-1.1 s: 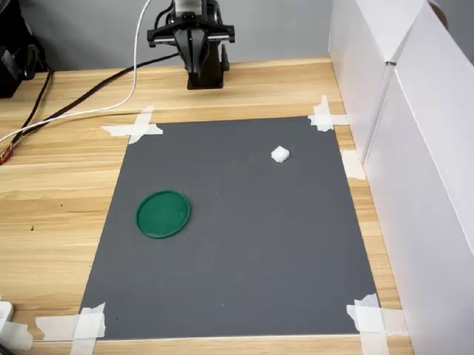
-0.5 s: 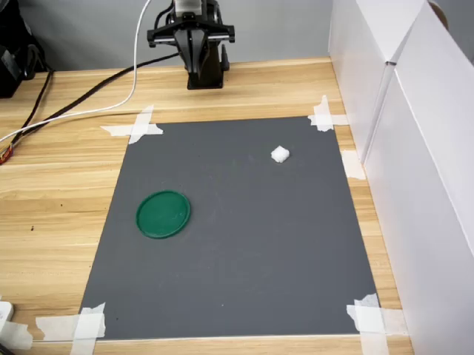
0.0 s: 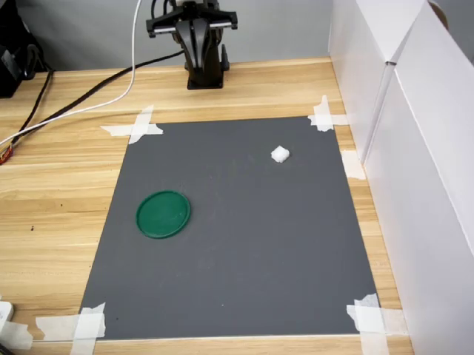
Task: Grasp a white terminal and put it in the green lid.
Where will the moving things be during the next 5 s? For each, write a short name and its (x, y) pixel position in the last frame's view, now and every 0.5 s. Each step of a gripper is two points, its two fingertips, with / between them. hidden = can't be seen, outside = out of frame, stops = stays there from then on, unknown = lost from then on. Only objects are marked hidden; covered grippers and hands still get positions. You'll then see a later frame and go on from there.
gripper: (201, 75)/(201, 75) (197, 64)/(197, 64) (231, 88)/(231, 88) (262, 89)/(262, 89) (267, 94)/(264, 98) (277, 95)/(260, 118) (282, 104)/(268, 132) (290, 115)/(278, 143) (282, 133)/(270, 159) (284, 140)/(272, 166) (283, 144)/(274, 162)

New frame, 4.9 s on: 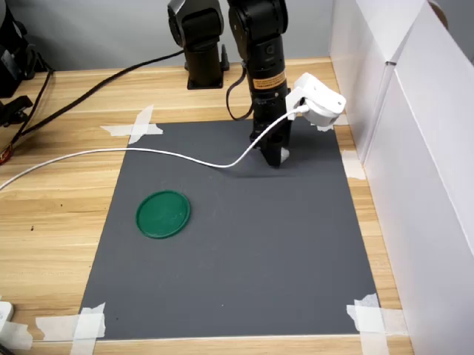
white terminal: (280, 155) (280, 156) (258, 154) (210, 164) (167, 185) (157, 206) (160, 211) stops
gripper: (284, 142)/(274, 164) (282, 147)/(276, 158) (273, 141)/(265, 151) (214, 152)/(199, 162) (167, 179)/(150, 189) (165, 196)/(149, 207) (169, 196)/(146, 213) (149, 174)/(122, 182) (158, 62)/(158, 62) (182, 61)/(182, 61) (194, 88)/(194, 88)

